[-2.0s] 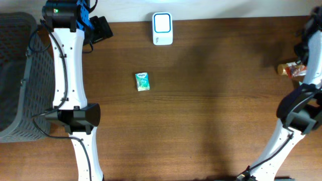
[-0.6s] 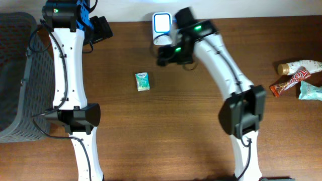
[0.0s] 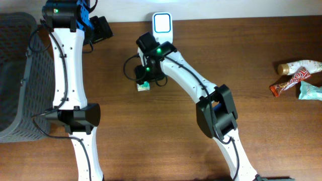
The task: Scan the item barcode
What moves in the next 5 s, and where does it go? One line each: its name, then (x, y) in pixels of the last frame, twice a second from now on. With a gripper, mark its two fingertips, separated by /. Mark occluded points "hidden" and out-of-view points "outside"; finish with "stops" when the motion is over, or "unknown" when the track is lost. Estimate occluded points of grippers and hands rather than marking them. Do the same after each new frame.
small teal tissue pack: (142, 81) (144, 83) (167, 83) (171, 82) (172, 82) (167, 82) (164, 87) (174, 88) (176, 89) (174, 79) (171, 31)
right gripper: (139, 82)/(149, 79) (141, 83)/(150, 84) (162, 84)/(172, 85) (166, 84)/(175, 87) (168, 84)/(175, 86) (166, 82)/(170, 81) (165, 86)/(167, 82) (191, 83)/(186, 79) (184, 88)/(180, 82) (177, 78)/(175, 73) (173, 34)/(172, 29)

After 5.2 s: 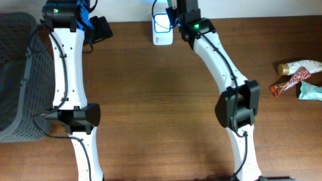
small teal tissue pack: (170, 4) hidden hidden hidden (317, 80) stops
right gripper: (171, 9)/(170, 5) (171, 15)/(171, 10) (264, 34)/(266, 28) (311, 67)/(318, 66) (312, 74)/(320, 76) outside outside outside (253, 138)/(268, 128) (241, 122)/(272, 126) (229, 113)/(259, 110)

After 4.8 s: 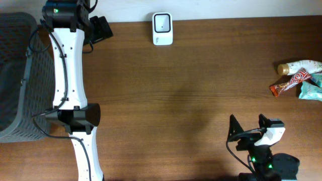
left gripper: (104, 17)/(112, 35) (104, 17)/(112, 35) (104, 17)/(112, 35) (104, 17)/(112, 35) (104, 17)/(112, 35) (104, 17)/(112, 35) (106, 17)/(113, 36) (113, 16)/(119, 37) (121, 14)/(126, 39) (111, 37)/(122, 56) (97, 65)/(115, 77)
right gripper: (232, 115)/(261, 114) (225, 110)/(256, 105) (225, 109)/(255, 105) (228, 108)/(257, 106) stops

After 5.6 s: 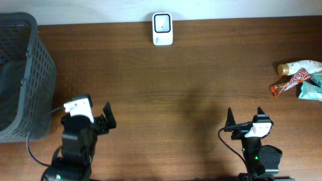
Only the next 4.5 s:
left gripper: (80, 100)/(108, 102) (86, 104)/(116, 108) (85, 107)/(116, 111) (80, 111)/(111, 112) (77, 114)/(108, 113) stops

